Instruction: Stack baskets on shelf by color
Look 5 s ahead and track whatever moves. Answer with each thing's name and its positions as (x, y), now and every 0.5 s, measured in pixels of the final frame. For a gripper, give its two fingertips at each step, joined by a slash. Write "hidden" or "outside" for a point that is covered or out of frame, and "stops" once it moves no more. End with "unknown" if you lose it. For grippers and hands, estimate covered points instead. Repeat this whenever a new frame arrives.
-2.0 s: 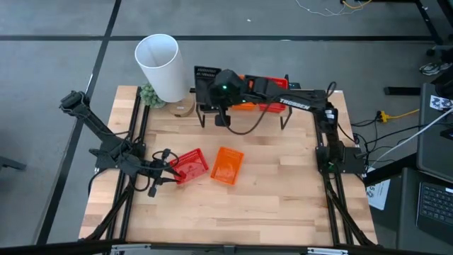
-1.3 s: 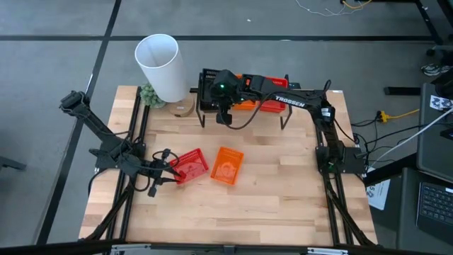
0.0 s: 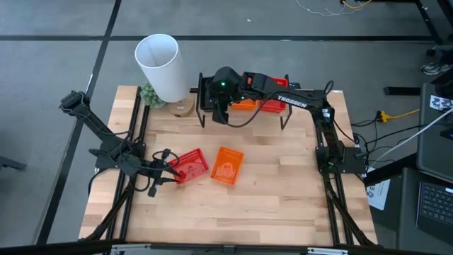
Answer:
orange plastic basket: (227, 166) (227, 166) (227, 166) (227, 166) (228, 164) (228, 164) (229, 164) (229, 164) (233, 165) (243, 114) (247, 91)
robot's right gripper: (209, 106)/(209, 101) (221, 142)/(222, 138) (220, 180)/(221, 175) (222, 182)/(224, 177) (221, 180)/(223, 175) (221, 182)/(223, 176) (221, 182)/(222, 176) (224, 181)/(225, 176) (229, 183)/(229, 183) (239, 134)/(239, 134) (248, 107)/(248, 107)

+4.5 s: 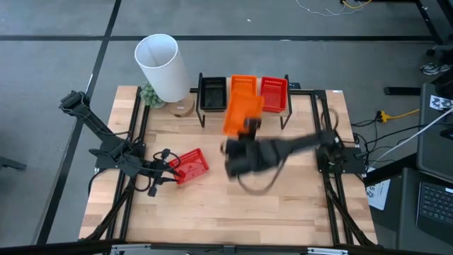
orange plastic basket: (243, 114) (247, 91) (243, 85) (244, 85) (244, 89) stops
red plastic basket: (189, 166) (189, 166) (189, 166) (189, 166) (189, 166) (189, 166) (189, 166) (192, 167) (201, 172) (205, 174) (234, 177)
robot's left gripper: (182, 177)/(180, 180) (182, 176)/(181, 180) (182, 176)/(181, 180) (182, 176)/(181, 180) (182, 176)/(181, 180) (182, 176)/(181, 180) (177, 168)/(177, 171) (165, 152)/(166, 155) (202, 170)/(202, 173) (180, 177)/(180, 180) (214, 182)/(214, 184)
robot's right gripper: (239, 134)/(239, 134) (248, 107)/(248, 107) (244, 102)/(244, 102) (243, 103)/(243, 103) (244, 101)/(245, 97) (240, 116)/(242, 112) (268, 167)/(268, 162) (274, 191)/(274, 185) (271, 203)/(272, 196) (276, 210)/(276, 203) (270, 203)/(271, 197)

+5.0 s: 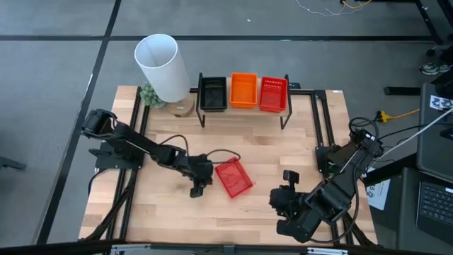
red plastic basket: (234, 177) (234, 177) (234, 177) (234, 177) (234, 176) (242, 166) (237, 145) (256, 89) (280, 81) stops
robot's left gripper: (214, 182)/(214, 184) (196, 171)/(196, 173) (186, 159)/(186, 162) (175, 149)/(175, 152) (174, 148)/(174, 150) (175, 147)/(175, 149) (186, 160)/(186, 162) (192, 159)/(191, 161) (187, 160)/(186, 163) (181, 155)/(180, 157) (178, 152)/(177, 154)
robot's right gripper: (270, 203)/(271, 197) (255, 206)/(255, 200) (240, 201)/(239, 196) (241, 196)/(240, 191) (248, 189)/(247, 184) (250, 185)/(250, 185) (241, 162)/(241, 162) (253, 113)/(253, 113) (279, 104)/(279, 104) stops

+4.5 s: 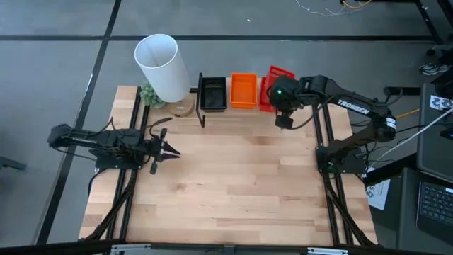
robot's right gripper: (279, 107)/(279, 107) (277, 106)/(277, 106) (276, 105)/(276, 105) (277, 106)/(277, 106) (278, 106)/(279, 102) (279, 106)/(282, 101) (273, 138)/(274, 133) (253, 172)/(252, 166) (270, 173)/(269, 167) (283, 168)/(281, 162) (290, 170)/(288, 163)

